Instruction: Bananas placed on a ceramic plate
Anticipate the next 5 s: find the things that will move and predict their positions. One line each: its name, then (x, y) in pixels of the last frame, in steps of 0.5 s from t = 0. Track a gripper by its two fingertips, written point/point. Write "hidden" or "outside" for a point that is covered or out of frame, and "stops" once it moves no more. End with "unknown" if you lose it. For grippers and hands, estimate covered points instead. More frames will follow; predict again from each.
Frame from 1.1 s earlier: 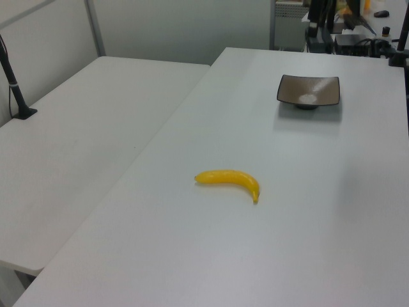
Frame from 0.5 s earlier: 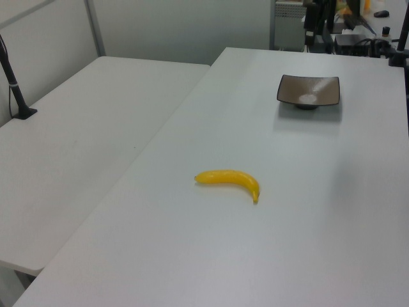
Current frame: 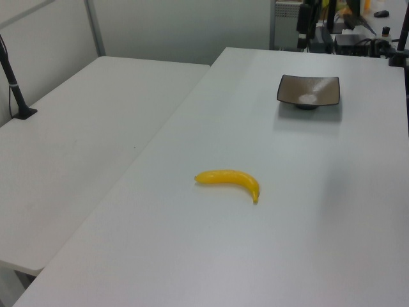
yellow banana: (231, 180) (231, 180) (231, 180) (231, 180) (231, 180) (231, 180) (231, 180) (228, 176) (228, 153) (255, 86) (301, 31)
gripper: (310, 39)/(302, 48) (289, 46)/(276, 55) (262, 97)/(246, 108) (240, 127)/(223, 139) (230, 152)/(212, 166) (230, 161)/(215, 178) (234, 170)/(223, 185) (231, 175)/(226, 182) (227, 154)/(222, 160) (256, 79)/(252, 83) (304, 25)/(304, 29)

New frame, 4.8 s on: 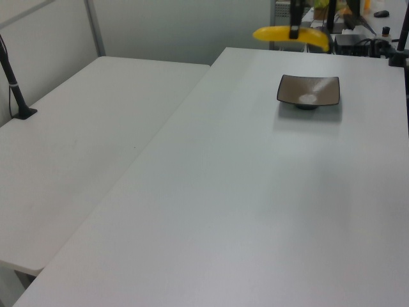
yellow banana: (292, 36) (316, 24) (322, 34) (314, 55) (306, 74) (304, 84) (304, 88) (304, 91) stops
gripper: (292, 35)/(292, 40) (316, 21)/(318, 25) (324, 32)/(325, 35) (314, 52)/(315, 56) (305, 75)/(306, 78) (304, 83)/(304, 86) (304, 88)/(305, 91) (304, 90)/(305, 93) (305, 90)/(305, 95) (304, 82)/(306, 90) (323, 30)/(326, 38)

